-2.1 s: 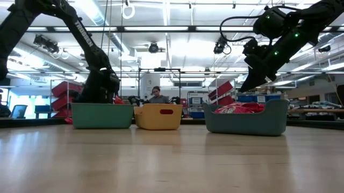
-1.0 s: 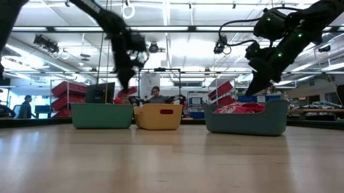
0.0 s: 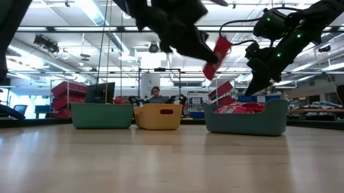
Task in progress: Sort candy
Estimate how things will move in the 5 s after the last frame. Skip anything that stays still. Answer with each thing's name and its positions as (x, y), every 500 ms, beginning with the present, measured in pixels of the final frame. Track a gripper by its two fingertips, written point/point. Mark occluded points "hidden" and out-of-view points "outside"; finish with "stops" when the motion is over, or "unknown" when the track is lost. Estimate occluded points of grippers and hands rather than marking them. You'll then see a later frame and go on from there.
red candy packet: (217, 58) (228, 85) (234, 101) (235, 105) (235, 105) (240, 107) (244, 108) (237, 108) (228, 110) (219, 110) (215, 111)
gray plastic bin: (246, 117) (246, 117) (246, 117) (246, 117) (246, 117) (249, 117) (252, 117) (241, 117) (230, 117) (217, 117) (211, 117)
robot's left gripper: (216, 58)/(215, 58) (227, 83)/(226, 83) (227, 82)/(225, 84) (200, 73)/(200, 73) (160, 35)/(160, 35) (147, 31)/(147, 31) (147, 35)/(147, 35) (147, 36)/(147, 36) (147, 37)/(147, 37) stops
robot's right gripper: (246, 95)/(246, 95) (246, 95)/(246, 95) (244, 94)/(244, 94) (235, 83)/(235, 83) (239, 69)/(239, 69) (237, 105)/(237, 105) (248, 81)/(248, 81) (273, 121)/(273, 121) (234, 109)/(234, 109) (229, 125)/(229, 125) (213, 105)/(213, 105)

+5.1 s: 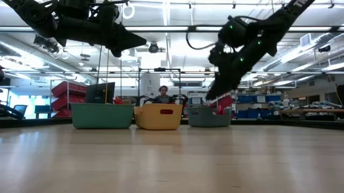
green plastic bin: (102, 116) (102, 116) (102, 116) (102, 116) (102, 116) (102, 116) (106, 116) (110, 116) (114, 116) stops
robot's left gripper: (146, 41)/(146, 41) (146, 46)/(146, 46) (144, 53)/(144, 53) (143, 58)/(143, 58) (143, 58)/(143, 58) (140, 63)/(140, 63) (117, 82)/(117, 82) (99, 117)/(99, 117) (118, 108)/(118, 108) (120, 115)/(120, 115) (116, 111)/(116, 111)
robot's right gripper: (208, 100)/(208, 100) (206, 112)/(206, 112) (193, 101)/(193, 101) (181, 89)/(181, 89) (176, 111)/(176, 111) (187, 102)/(187, 102) (164, 92)/(164, 92) (171, 110)/(171, 110) (179, 93)/(179, 93) (177, 97)/(177, 97) (156, 103)/(156, 103)

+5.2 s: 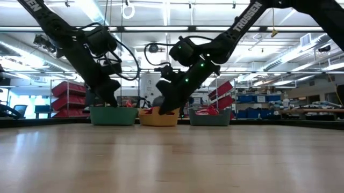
robot's left gripper: (117, 106)/(117, 106) (118, 109)/(118, 109) (118, 110)/(118, 110) (118, 115)/(118, 115) (117, 114)/(118, 114) (139, 90)/(139, 90) (144, 82)/(144, 82) (145, 75)/(145, 75) (149, 56)/(149, 56) (138, 47)/(138, 47) (113, 40)/(113, 40)
robot's right gripper: (158, 113)/(158, 113) (174, 105)/(174, 105) (173, 110)/(173, 110) (178, 96)/(178, 96) (179, 85)/(179, 85) (202, 84)/(202, 84) (228, 108)/(228, 108) (221, 91)/(221, 91) (235, 77)/(235, 77) (242, 81)/(242, 81) (245, 81)/(245, 81)

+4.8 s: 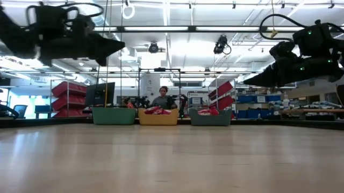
robot's left gripper: (127, 44)/(127, 44) (108, 45)/(108, 45) (108, 54)/(108, 54) (106, 46)/(106, 46) (91, 53)/(91, 53) (95, 59)/(95, 59) stops
robot's right gripper: (244, 83)/(244, 83) (246, 76)/(246, 76) (248, 74)/(248, 74) (251, 70)/(251, 70) (261, 60)/(261, 60) (260, 66)/(260, 66) stops

